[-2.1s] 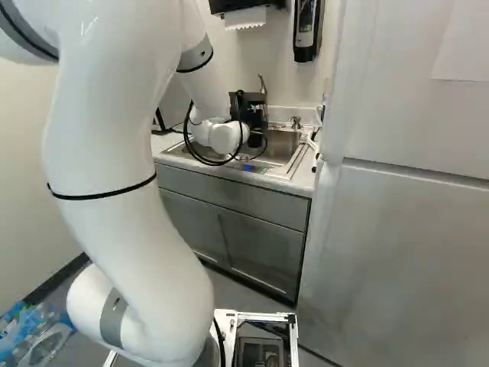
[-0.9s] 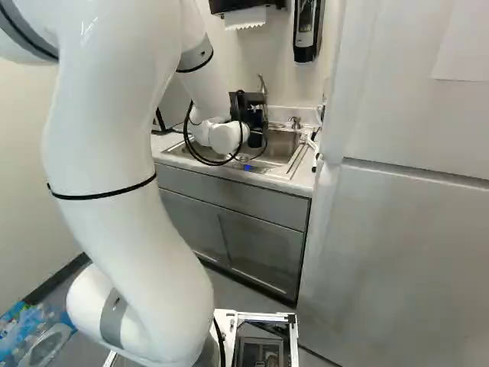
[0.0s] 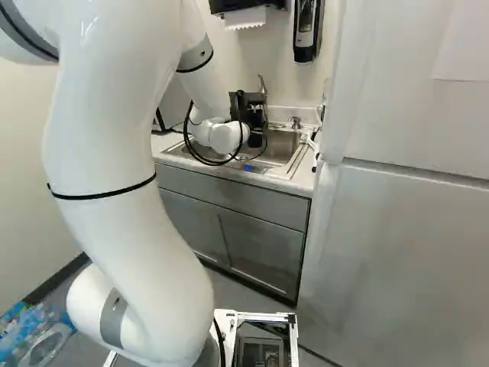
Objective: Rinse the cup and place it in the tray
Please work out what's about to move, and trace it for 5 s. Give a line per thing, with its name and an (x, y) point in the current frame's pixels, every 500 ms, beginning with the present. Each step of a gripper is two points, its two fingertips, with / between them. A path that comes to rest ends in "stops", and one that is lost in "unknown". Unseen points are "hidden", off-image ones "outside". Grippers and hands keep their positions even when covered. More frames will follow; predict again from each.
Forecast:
dark cup: (255, 128) (255, 128) (255, 128) (255, 128) (254, 128) (248, 128) (237, 126) (226, 119) (218, 111) (211, 108) (206, 109)
black robot gripper: (266, 125)/(245, 125) (266, 125)/(245, 125) (266, 125)/(245, 125) (266, 125)/(245, 125) (265, 125)/(244, 125) (259, 125)/(239, 124) (248, 122)/(228, 122) (238, 115)/(217, 114) (230, 106)/(209, 106) (223, 104)/(202, 103) (218, 105)/(196, 104)

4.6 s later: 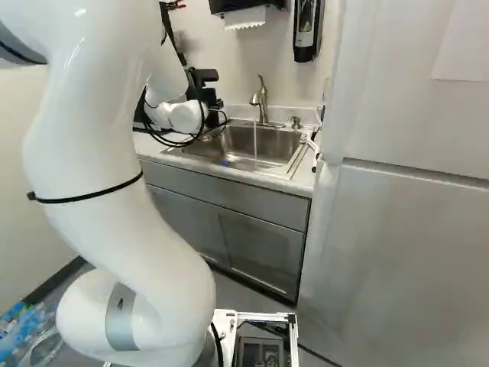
black robot gripper: (222, 103)/(200, 102) (218, 105)/(196, 104) (217, 109)/(197, 101) (216, 112)/(197, 99) (213, 114)/(198, 96) (209, 117)/(198, 93) (206, 118)/(200, 92) (203, 118)/(202, 91) (200, 117)/(205, 91) stops

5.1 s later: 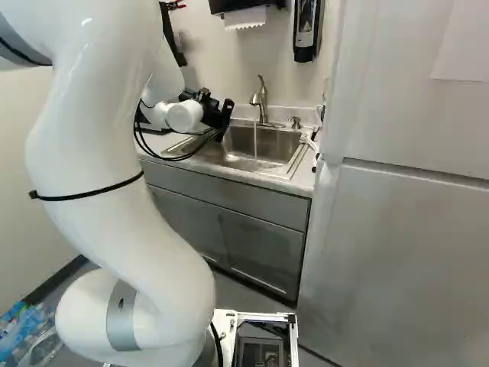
black robot gripper: (199, 116)/(207, 92) (201, 117)/(205, 91) (203, 118)/(202, 91) (207, 117)/(199, 92) (210, 115)/(198, 94) (213, 114)/(197, 96) (216, 111)/(197, 99) (217, 108)/(196, 102) (217, 104)/(196, 103) (216, 102)/(196, 103) (212, 102)/(192, 102)

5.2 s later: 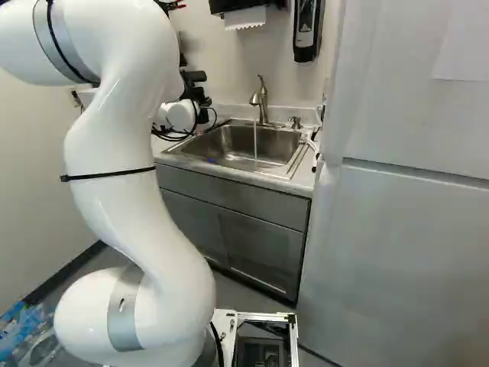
black robot gripper: (210, 102)/(191, 102) (209, 103)/(190, 103) (210, 106)/(191, 106) (210, 108)/(191, 108) (212, 109)/(190, 108) (216, 109)/(186, 108) (216, 106)/(185, 106) (215, 102)/(184, 101) (218, 97)/(186, 96) (221, 91)/(189, 91) (223, 86)/(192, 85)

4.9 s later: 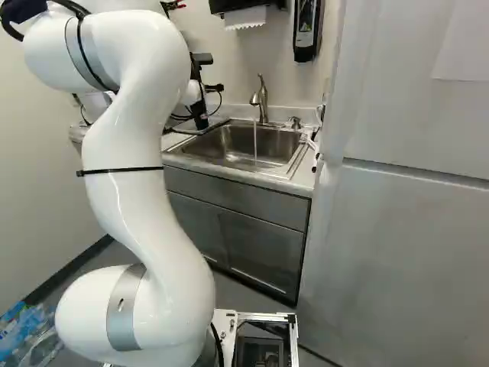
black robot gripper: (222, 87)/(191, 86) (226, 82)/(195, 81) (232, 77)/(200, 77) (238, 72)/(207, 71) (245, 66)/(219, 65) (253, 63)/(236, 63) (259, 64)/(251, 63) (261, 66)/(257, 65) (261, 69)/(258, 68) (261, 72)/(258, 71) (261, 74)/(258, 74)

